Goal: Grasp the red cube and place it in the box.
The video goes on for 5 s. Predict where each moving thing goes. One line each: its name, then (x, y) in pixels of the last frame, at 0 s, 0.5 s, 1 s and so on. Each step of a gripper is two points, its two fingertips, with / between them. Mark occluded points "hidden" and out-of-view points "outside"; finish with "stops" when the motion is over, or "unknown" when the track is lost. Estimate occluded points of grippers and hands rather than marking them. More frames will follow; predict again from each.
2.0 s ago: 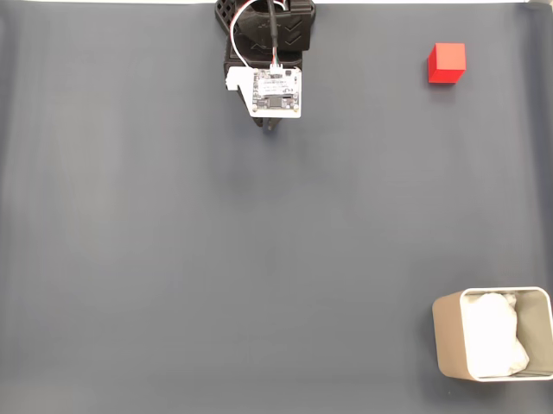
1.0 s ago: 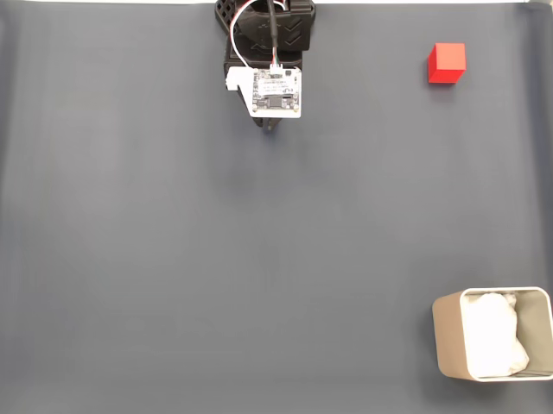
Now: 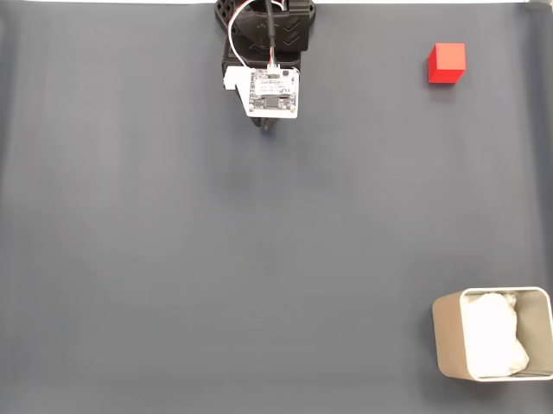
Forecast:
black robot gripper: (258, 126)/(267, 129) (259, 148)/(268, 150) (258, 164)/(267, 166) (257, 175)/(266, 176) (259, 181)/(269, 182) (281, 183)/(292, 184) (355, 169)/(367, 167) (417, 124)/(427, 117) (445, 82)/(453, 74) (454, 53)/(460, 44) (451, 41)/(456, 25)

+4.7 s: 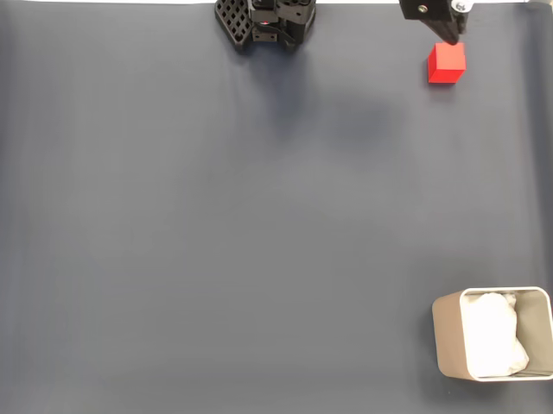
black robot gripper: (454, 44)/(459, 34) (449, 38)/(453, 19) (443, 33)/(448, 3) (443, 42)/(447, 1) (442, 58)/(446, 12) (445, 70)/(449, 23) (449, 79)/(454, 31) (447, 84)/(452, 37) (445, 88)/(451, 42) (445, 86)/(450, 44) (445, 82)/(450, 47)

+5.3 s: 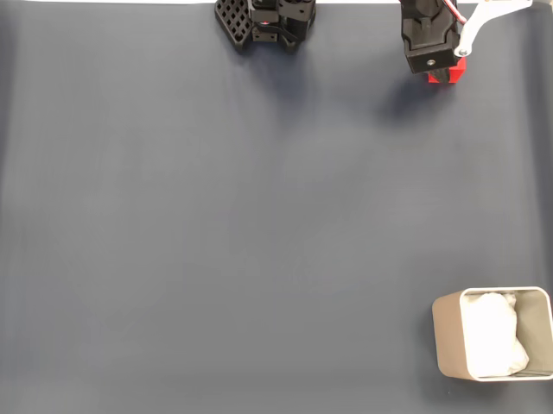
red cube: (447, 63) (447, 63) (450, 64) (453, 63) (458, 70) (474, 102) (491, 135) (502, 180) (507, 230) (502, 275) (503, 311)
black robot gripper: (444, 82)/(450, 49) (443, 82)/(450, 49) (448, 82)/(455, 50) (450, 81)/(457, 50) (455, 88)/(463, 56) (467, 121)/(481, 89) (480, 155)/(500, 123) (488, 201)/(513, 166) (489, 250)/(520, 214) (481, 293)/(516, 257) (481, 329)/(519, 293)

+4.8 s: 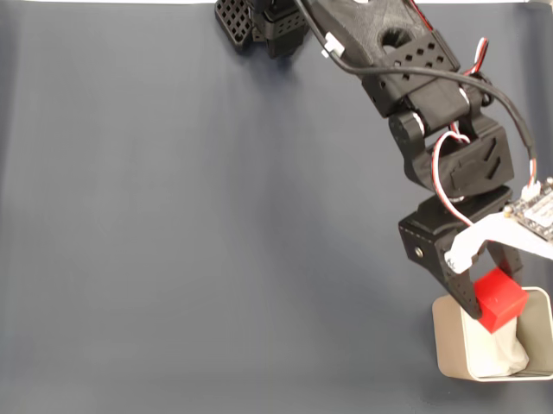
red cube: (499, 299) (509, 328) (518, 329) (526, 331) (524, 331) (522, 332) (518, 332) (514, 333) (502, 328) (488, 323) (480, 322)
black robot gripper: (477, 317)/(515, 280) (486, 346)/(525, 311) (496, 347)/(534, 313) (506, 349)/(543, 314) (505, 349)/(541, 315) (501, 350)/(538, 315) (498, 350)/(535, 316) (493, 350)/(530, 316) (492, 349)/(537, 309) (491, 348)/(546, 301) (491, 348)/(546, 301)

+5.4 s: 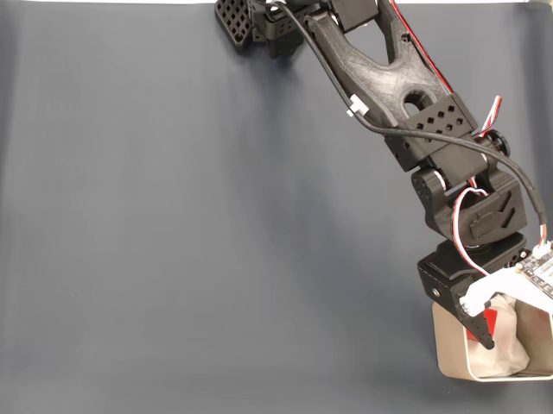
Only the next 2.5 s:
black robot gripper: (491, 348)/(546, 301) (467, 361)/(480, 356) (322, 317)/(336, 317) (303, 253)/(315, 255) (283, 190)/(293, 193) (264, 127)/(272, 130)

